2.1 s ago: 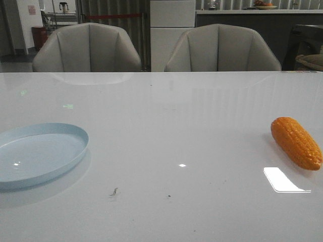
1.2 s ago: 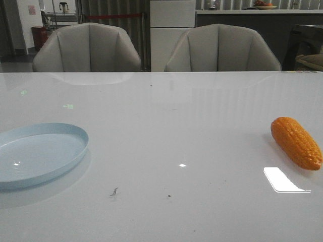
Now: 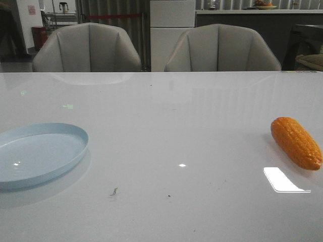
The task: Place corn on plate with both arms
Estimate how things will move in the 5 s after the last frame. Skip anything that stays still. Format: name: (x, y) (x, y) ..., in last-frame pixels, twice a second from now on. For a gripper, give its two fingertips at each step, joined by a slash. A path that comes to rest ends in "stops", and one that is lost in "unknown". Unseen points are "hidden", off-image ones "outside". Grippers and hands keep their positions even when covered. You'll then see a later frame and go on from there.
light blue plate: (31, 156) (31, 156) (31, 156) (31, 156) (31, 156) (31, 156) (31, 156) (32, 154) (35, 149) (50, 142) (125, 133)
robot's left gripper: outside outside outside outside outside outside outside outside outside outside (87, 130)/(93, 128)

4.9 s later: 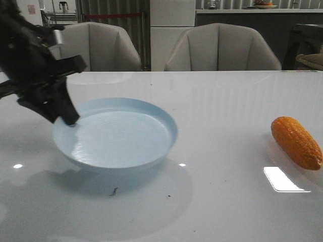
light blue plate: (116, 134) (163, 130) (165, 140) (165, 150) stops
orange corn cob: (296, 143) (296, 143) (296, 143) (296, 143) (296, 143) (296, 143) (296, 143) (296, 142) (296, 139) (297, 135) (260, 111)
robot's left gripper: (67, 133)/(73, 131) (118, 138)/(124, 136) (119, 152)/(125, 150) (110, 144)/(129, 140) (110, 102)/(126, 98) outside outside outside outside stops
robot's right gripper: outside outside outside outside outside outside outside (298, 106)/outside (285, 144)/(314, 144) (286, 144)/(311, 144) (233, 94)/(254, 94)

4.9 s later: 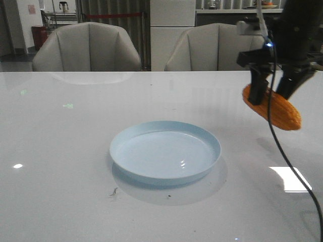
orange corn cob: (272, 107) (210, 130) (176, 147) stops
robot's right gripper: (252, 106)/(273, 105) (166, 109)/(187, 106) (156, 151)/(178, 145) (147, 126)/(173, 121) outside outside outside outside stops

